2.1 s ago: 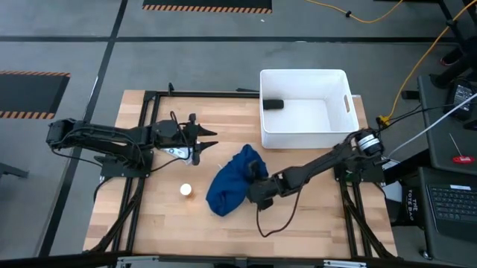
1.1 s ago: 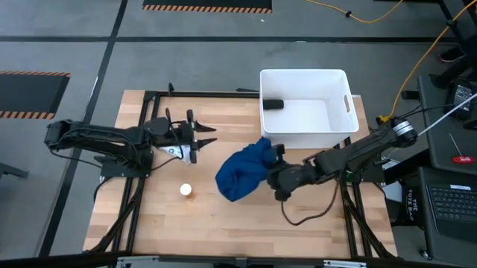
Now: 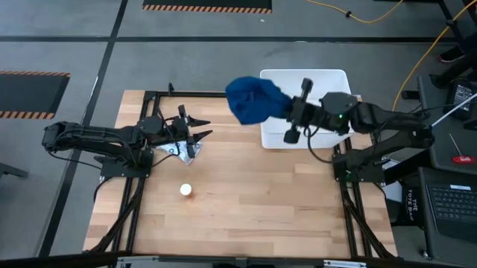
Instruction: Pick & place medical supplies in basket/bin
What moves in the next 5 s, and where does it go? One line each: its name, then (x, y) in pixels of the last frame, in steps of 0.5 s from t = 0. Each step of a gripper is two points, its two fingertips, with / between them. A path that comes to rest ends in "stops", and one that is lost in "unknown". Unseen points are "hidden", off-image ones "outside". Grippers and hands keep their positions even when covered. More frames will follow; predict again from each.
blue cloth: (257, 100) (270, 91) (284, 82) (291, 82) (294, 88) (292, 92) (291, 98) (298, 105) (298, 105) (298, 110) (297, 116)
robot's right gripper: (271, 105)/(272, 103) (291, 93)/(292, 91) (303, 87)/(304, 85) (307, 89)/(308, 88) (310, 94)/(311, 93) (310, 97)/(310, 95) (309, 100)/(309, 98) (306, 106)/(306, 104) (307, 107)/(308, 103) (306, 109)/(308, 100) (305, 107)/(308, 94)

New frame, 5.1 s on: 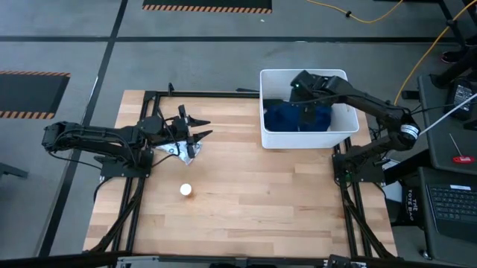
robot's left gripper: (211, 123)/(213, 130) (211, 123)/(213, 130) (211, 123)/(213, 130) (211, 123)/(213, 130) (210, 122)/(212, 129) (210, 127)/(211, 134) (201, 141)/(202, 143) (194, 164)/(194, 164) (195, 170)/(196, 174) (195, 174)/(198, 185) (187, 186)/(190, 199)
robot's right gripper: (304, 108)/(308, 95) (296, 93)/(298, 87) (295, 102)/(295, 102) (276, 129)/(276, 128) (269, 141)/(269, 141) (269, 148)/(269, 148) stops

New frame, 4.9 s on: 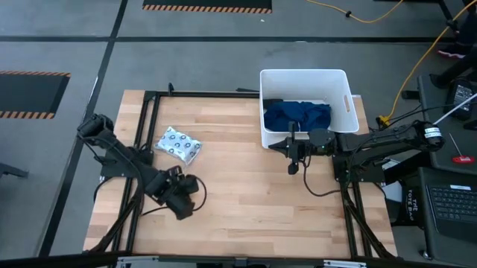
robot's left gripper: (188, 187)/(191, 199) (182, 184)/(186, 196) (178, 186)/(183, 197) (184, 183)/(189, 195) (185, 182)/(190, 193) (181, 182)/(185, 194) (175, 175)/(179, 186) (171, 176)/(176, 187) (176, 180)/(179, 191) (182, 175)/(184, 186) (184, 173)/(185, 185)

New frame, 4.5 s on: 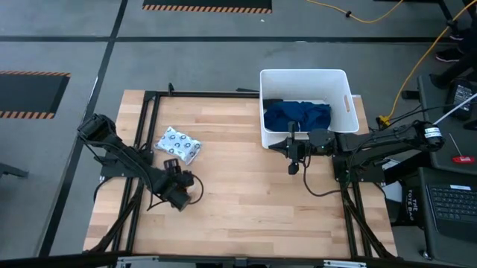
orange pill bottle with white cap: hidden hidden hidden hidden hidden hidden (215, 155) (221, 150) (225, 143) (225, 134) (226, 131)
robot's left gripper: (182, 175)/(183, 187) (184, 173)/(185, 185) (187, 173)/(186, 184) (189, 174)/(189, 184) (191, 175)/(191, 184) (201, 173)/(201, 182) (212, 151)/(212, 161) (225, 148)/(222, 158) (227, 138)/(226, 149) (230, 129)/(231, 140) (232, 128)/(233, 138)

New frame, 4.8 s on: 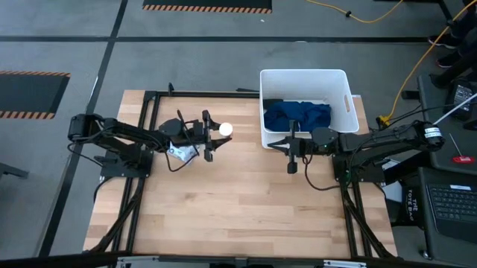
orange pill bottle with white cap: (225, 130) (228, 133) (231, 135) (234, 138) (240, 138) (244, 144) stops
robot's left gripper: (232, 128)/(233, 138) (236, 131)/(236, 141) (238, 136)/(238, 146) (238, 136)/(238, 146) (243, 135)/(243, 146) (253, 140)/(253, 151) (252, 141)/(252, 152) (251, 137)/(252, 148) stops
robot's right gripper: (268, 146)/(268, 145) (267, 145)/(267, 144) (267, 146)/(267, 145) (267, 153)/(267, 143) (257, 156)/(257, 139) (247, 156)/(247, 138) (246, 156)/(246, 139) (246, 156)/(246, 139) (244, 150)/(244, 133) (242, 152)/(241, 135) (241, 152)/(240, 137)

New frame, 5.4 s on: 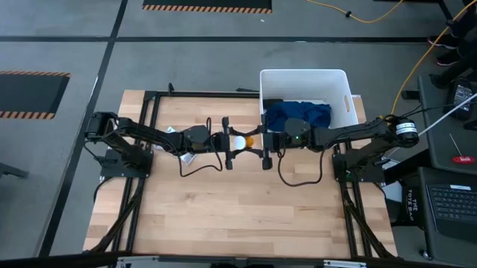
orange pill bottle with white cap: (244, 142) (243, 143) (244, 142) (249, 135) (262, 125) (278, 116) (293, 108) (299, 103) (306, 98) stops
robot's left gripper: (251, 136)/(252, 147) (251, 139)/(252, 152) (244, 138)/(244, 152) (238, 133)/(238, 146) stops
robot's right gripper: (241, 150)/(241, 138) (241, 150)/(240, 138) (241, 148)/(241, 136) (244, 141)/(245, 129) (259, 137)/(260, 125) (278, 136)/(279, 125) (287, 110)/(293, 101) (292, 101)/(300, 94) (302, 100)/(310, 93) (302, 104)/(309, 97) (303, 106)/(309, 100)

